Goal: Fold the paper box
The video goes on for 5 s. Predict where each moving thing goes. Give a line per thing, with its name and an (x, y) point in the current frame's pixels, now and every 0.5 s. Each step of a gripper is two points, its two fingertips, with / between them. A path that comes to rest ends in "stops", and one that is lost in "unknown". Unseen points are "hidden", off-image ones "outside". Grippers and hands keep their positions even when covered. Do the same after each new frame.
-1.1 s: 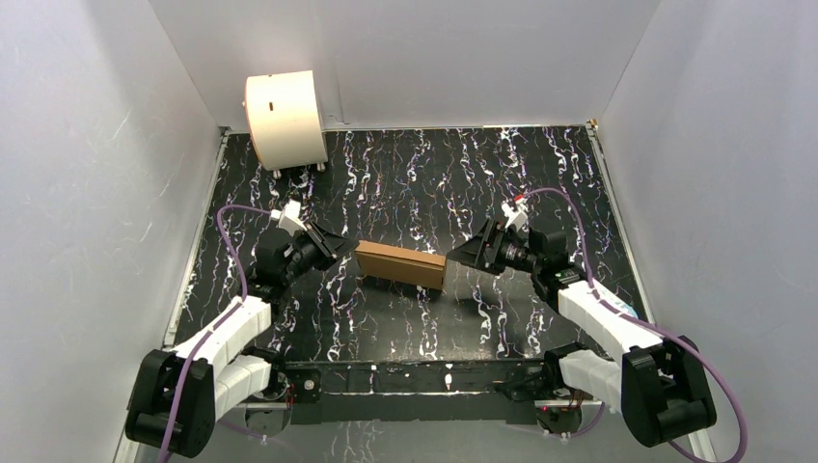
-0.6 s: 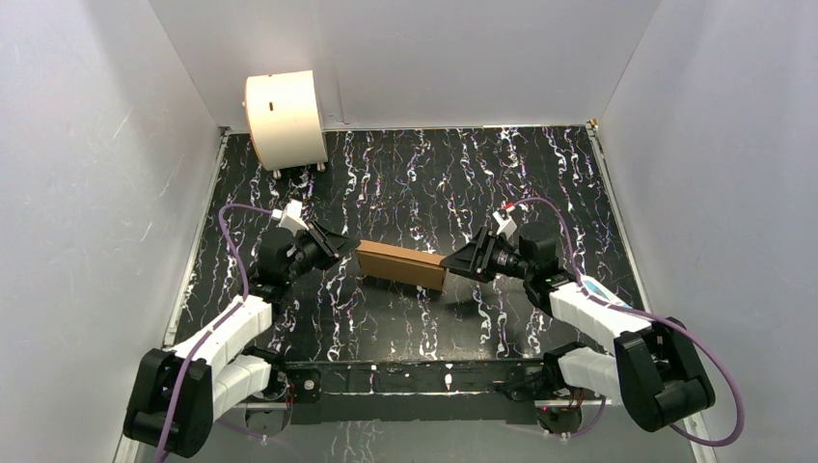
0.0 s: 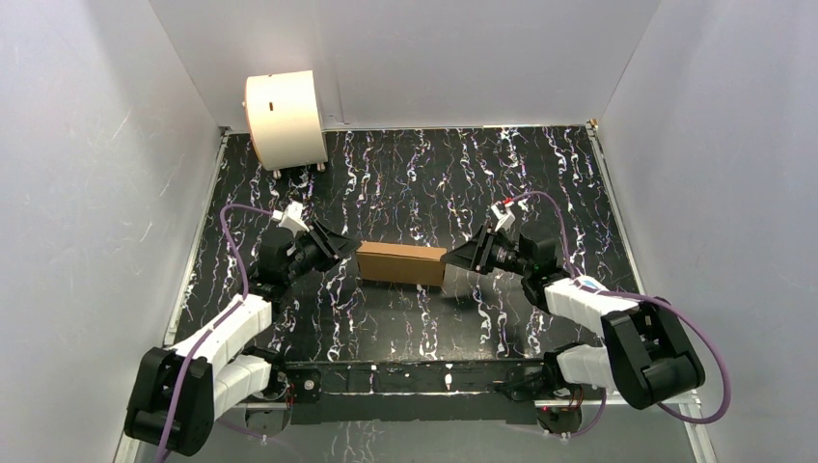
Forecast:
robot's left gripper: (354, 249)/(360, 244) (355, 255)/(360, 251) (353, 259)/(357, 255) (353, 263)/(356, 259) (352, 260)/(355, 256) (333, 252)/(353, 243) (357, 241)/(384, 248) (389, 246)/(410, 263) (400, 245)/(407, 255) (407, 240)/(410, 252) (406, 250)/(412, 277)
robot's right gripper: (442, 258)/(447, 259) (442, 252)/(446, 252) (441, 247)/(444, 246) (441, 245)/(444, 244) (441, 243)/(444, 243) (440, 241)/(450, 240) (461, 224)/(486, 213) (479, 231)/(508, 217) (482, 232)/(512, 218) (487, 232)/(519, 218) (488, 234)/(520, 221)

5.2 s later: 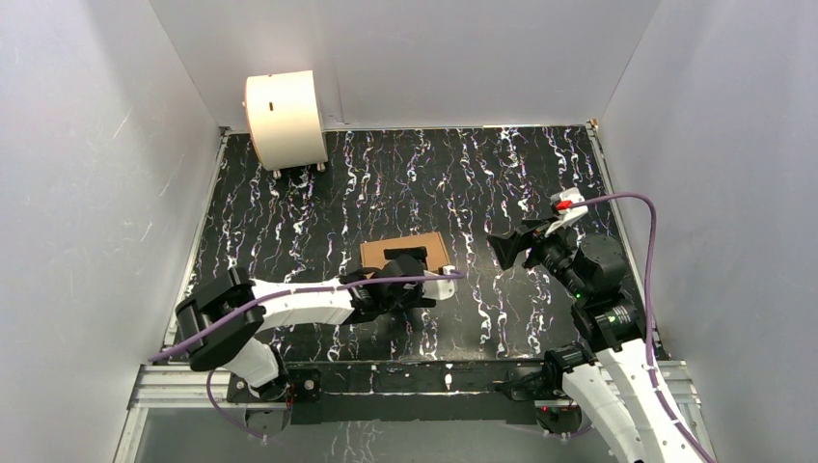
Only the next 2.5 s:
robot's left gripper: (405, 251)/(411, 284) (414, 257)/(427, 296) (363, 205)/(399, 219) (268, 225)/(309, 214) (240, 244)/(279, 232) (237, 245)/(278, 235)
robot's right gripper: (489, 234)/(521, 221) (491, 233)/(524, 220) (505, 230)/(541, 222) (532, 228)/(572, 227) stops

